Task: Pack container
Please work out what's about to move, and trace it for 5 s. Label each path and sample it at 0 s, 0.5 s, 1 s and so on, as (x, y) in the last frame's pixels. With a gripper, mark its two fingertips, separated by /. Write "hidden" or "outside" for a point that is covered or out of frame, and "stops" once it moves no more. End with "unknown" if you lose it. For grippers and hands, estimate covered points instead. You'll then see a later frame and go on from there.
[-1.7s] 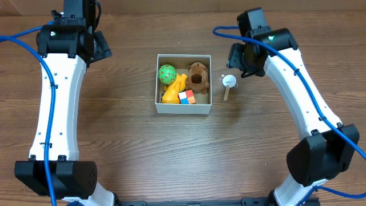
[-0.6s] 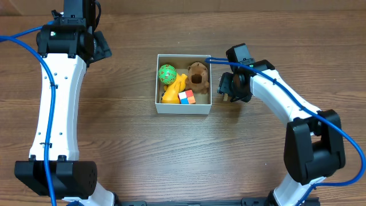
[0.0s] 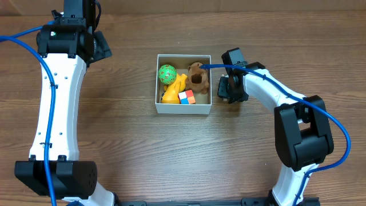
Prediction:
small white rattle drum with wooden handle: (228, 85) (228, 85) (228, 85) (228, 85) (228, 85) hidden hidden (230, 48) (202, 64) (183, 81) (189, 92)
robot's right gripper: (224, 94)/(234, 96) (225, 93)/(233, 94) (226, 94)/(234, 95) (228, 94)/(234, 95) (230, 95)/(233, 95) (231, 90)/(233, 90) (236, 72)/(238, 72) (235, 62)/(238, 62) (205, 76)/(207, 76) (190, 95)/(192, 93) (183, 96)/(186, 92)

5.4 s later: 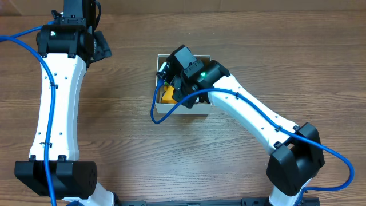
robot's right gripper: (181, 95)/(183, 91) (197, 75)/(218, 64) (234, 55)/(262, 53) (234, 55)/(262, 53) (233, 53)/(261, 51) (274, 14)/(318, 7) (306, 106)/(356, 97) (268, 112)/(303, 106) (265, 113)/(297, 109) (260, 116)/(289, 113) (259, 117)/(288, 114)

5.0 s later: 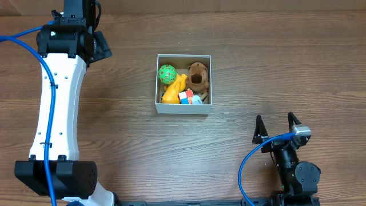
robot's left gripper: (62, 61)/(95, 48) (62, 61)/(95, 48) (62, 61)/(95, 48) (45, 60)/(82, 42) (1, 159)/(43, 137) (53, 134)/(81, 118) (78, 116)/(109, 111) (90, 118)/(122, 117) (91, 117)/(124, 119) (92, 119)/(125, 121) (89, 120)/(122, 121)

